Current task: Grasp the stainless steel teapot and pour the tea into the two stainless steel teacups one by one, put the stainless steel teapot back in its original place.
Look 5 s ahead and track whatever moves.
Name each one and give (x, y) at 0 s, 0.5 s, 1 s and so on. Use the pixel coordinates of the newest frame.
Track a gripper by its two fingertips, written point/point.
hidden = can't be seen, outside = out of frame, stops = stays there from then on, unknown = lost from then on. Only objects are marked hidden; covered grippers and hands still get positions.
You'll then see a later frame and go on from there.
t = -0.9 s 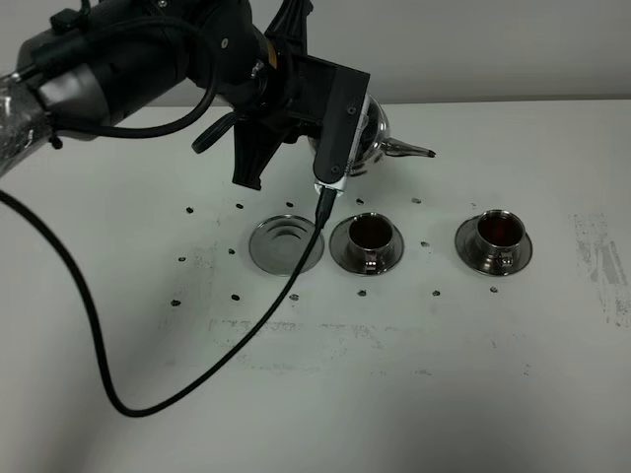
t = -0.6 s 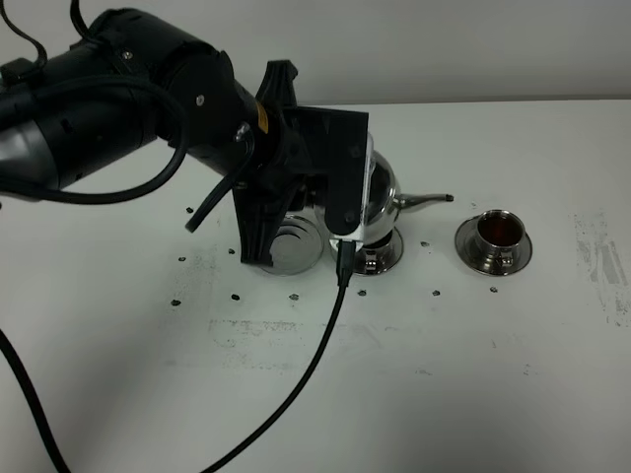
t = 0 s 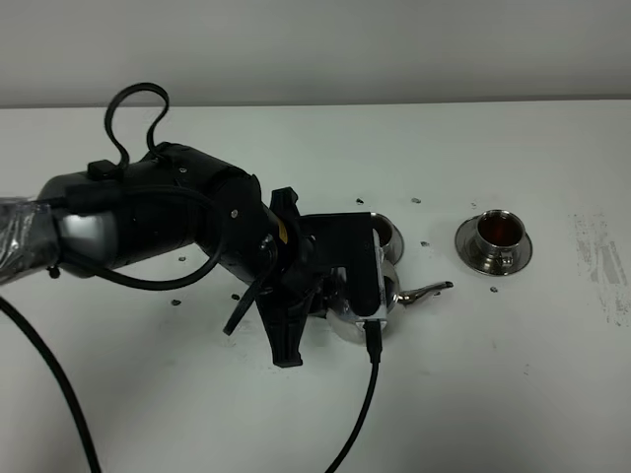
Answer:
stainless steel teapot: (361, 301) (341, 299) (279, 223) (250, 197) (276, 217) (284, 226) stops
black robot gripper: (317, 299)/(319, 312) (300, 303)/(304, 315) (239, 238)/(248, 248) (214, 230)/(226, 238) (239, 244)/(251, 251) (250, 252)/(261, 259) (251, 254)/(263, 261) (246, 249)/(267, 262) (234, 233)/(261, 250) (221, 214)/(251, 233) (183, 173)/(214, 195)

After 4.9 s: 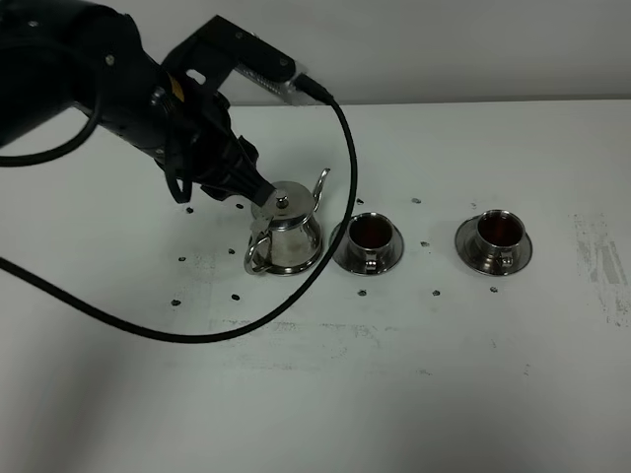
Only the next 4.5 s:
black robot gripper: (191, 175)/(223, 197) (155, 164)/(187, 188) (12, 187)/(27, 214) outside outside outside outside outside outside outside

